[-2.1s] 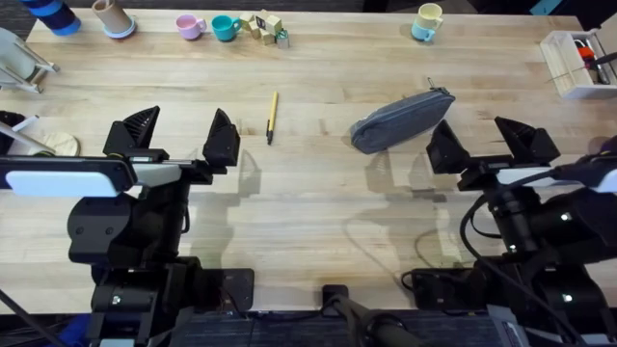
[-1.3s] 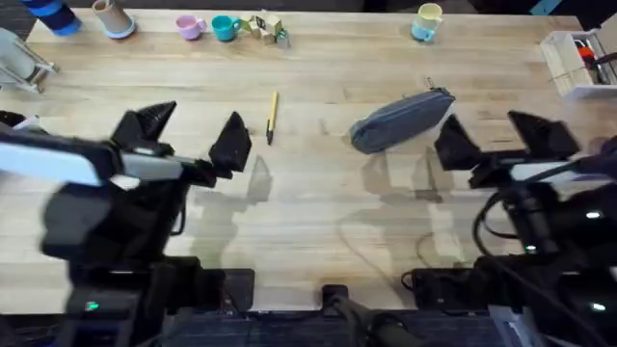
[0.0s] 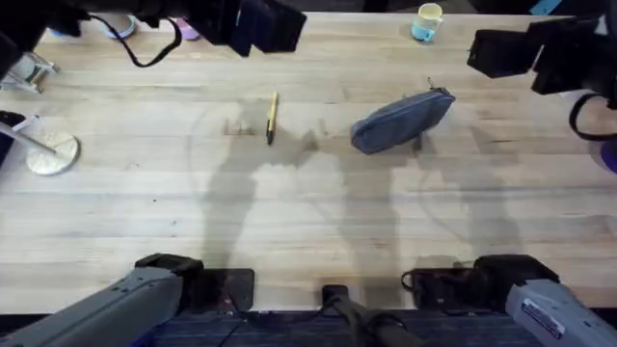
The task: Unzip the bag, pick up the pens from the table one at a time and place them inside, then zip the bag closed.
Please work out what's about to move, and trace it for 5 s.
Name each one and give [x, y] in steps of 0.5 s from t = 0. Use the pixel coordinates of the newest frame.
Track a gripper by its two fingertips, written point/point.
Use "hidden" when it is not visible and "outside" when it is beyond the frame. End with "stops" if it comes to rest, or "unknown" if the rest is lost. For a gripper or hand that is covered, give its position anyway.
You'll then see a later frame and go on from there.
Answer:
robot's left gripper: outside/[298, 21] [311, 35]/[344, 74] [346, 79]/[370, 114] [360, 93]/[378, 129] [364, 100]/[380, 135] [368, 101]/[383, 136] [378, 119]/[379, 122] stops
robot's right gripper: [481, 36]/[549, 27] [481, 38]/[550, 26] [481, 38]/[550, 26] [481, 38]/[550, 25] [477, 41]/[546, 26] [477, 41]/[546, 26] [477, 41]/[546, 26] [465, 40]/[528, 25] [468, 24]/[522, 20] [457, 46]/[496, 54] [456, 44]/[494, 52]

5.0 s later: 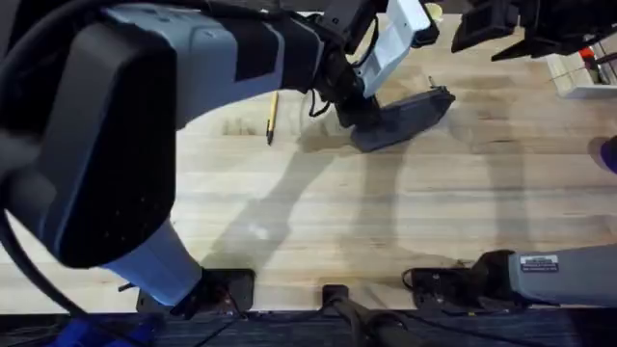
robot's right gripper: [456, 43]/[494, 52] [446, 52]/[482, 60] [412, 77]/[443, 80] [418, 89]/[436, 89] [430, 90]/[430, 90] [421, 85]/[421, 85] [397, 89]/[397, 89] [374, 99]/[374, 99] [372, 99]/[372, 99] [371, 96]/[372, 96] [371, 93]/[371, 93]

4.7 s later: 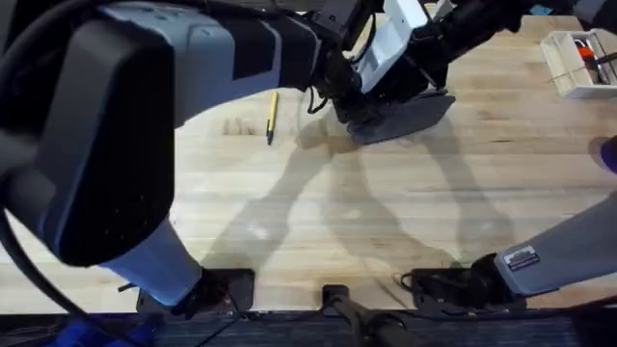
robot's left gripper: [376, 113]/[376, 113] [375, 111]/[375, 111] [374, 111]/[374, 111] [374, 111]/[374, 111] [374, 111]/[374, 111] [373, 106]/[377, 116] [372, 96]/[386, 133] [341, 63]/[362, 101] [328, 63]/[350, 99] [328, 63]/[350, 99] [329, 46]/[350, 90]
robot's right gripper: [371, 94]/[371, 94] [370, 91]/[370, 91] [370, 89]/[372, 93] [364, 57]/[387, 99] [417, 1]/[445, 47] outside outside [447, 44]/[494, 6] [463, 54]/outside [456, 36]/[456, 35] [423, 75]/[423, 75]

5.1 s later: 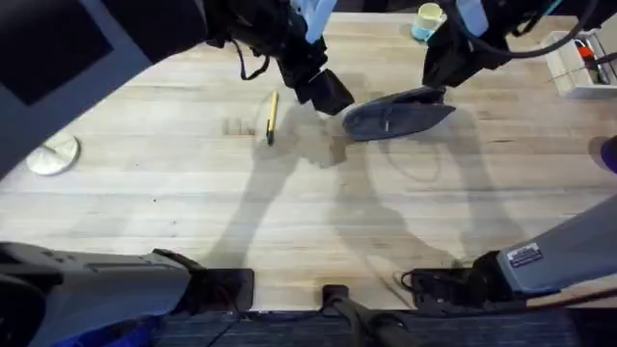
robot's left gripper: [329, 49]/[349, 93] [329, 53]/[348, 97] [329, 53]/[348, 97] [329, 53]/[348, 97] [329, 53]/[348, 97] [329, 53]/[348, 97] [329, 53]/[348, 97] [283, 41]/[318, 70] [241, 58]/[288, 70] [241, 68]/[287, 77] [250, 88]/[291, 93]
robot's right gripper: [422, 81]/[422, 81] [412, 95]/[412, 95] [406, 103]/[406, 103] [396, 110]/[396, 109] [400, 126]/[388, 95] [400, 127]/[389, 96] [409, 118]/[397, 81] [422, 101]/[417, 53] [406, 85]/[424, 48] stops

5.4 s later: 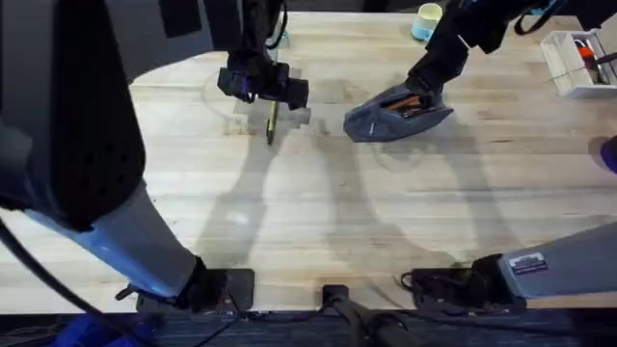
yellow pen with black tip: [273, 118] [270, 118] [268, 114] [287, 95] [353, 61] [399, 52] [415, 80] [422, 97] [417, 99] [412, 101] [411, 101]
robot's left gripper: [254, 100]/[292, 105] [263, 105]/[283, 108] [274, 104]/[274, 104] [291, 74]/[291, 74] [365, 27]/[366, 27] [438, 32]/[438, 32] [463, 61]/[463, 61] [405, 103]/[406, 103] [390, 89]/[418, 118] [372, 66]/[403, 97] [336, 63]/[358, 101]
robot's right gripper: [403, 80]/[424, 45] [403, 79]/[424, 43] [403, 78]/[424, 43] [424, 67]/[453, 24] [487, 62]/[536, 14] [515, 85]/[574, 41] [515, 83]/[575, 37] [516, 74]/[577, 27] [510, 74]/[568, 29] [510, 74]/[568, 29] [487, 73]/[537, 37]

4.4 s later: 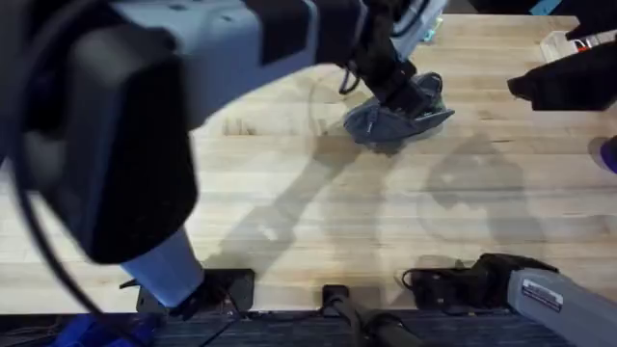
robot's left gripper: [381, 74]/[412, 104] [343, 60]/[367, 98] [308, 51]/[325, 90] [308, 64]/[314, 107] [301, 64]/[301, 109] [300, 72]/[299, 115] [300, 72]/[299, 115] [300, 72]/[299, 115] [299, 73]/[299, 116] [303, 66]/[303, 110] [332, 78]/[330, 114]
robot's right gripper: [510, 74]/[568, 29] [494, 72]/[546, 32] [432, 77]/[475, 68] [379, 113]/[427, 112] [356, 126]/[403, 132] [344, 111]/[387, 118] [353, 110]/[375, 114] [362, 110]/[368, 111] [366, 110]/[366, 110] [368, 97]/[368, 97] [367, 97]/[367, 97]

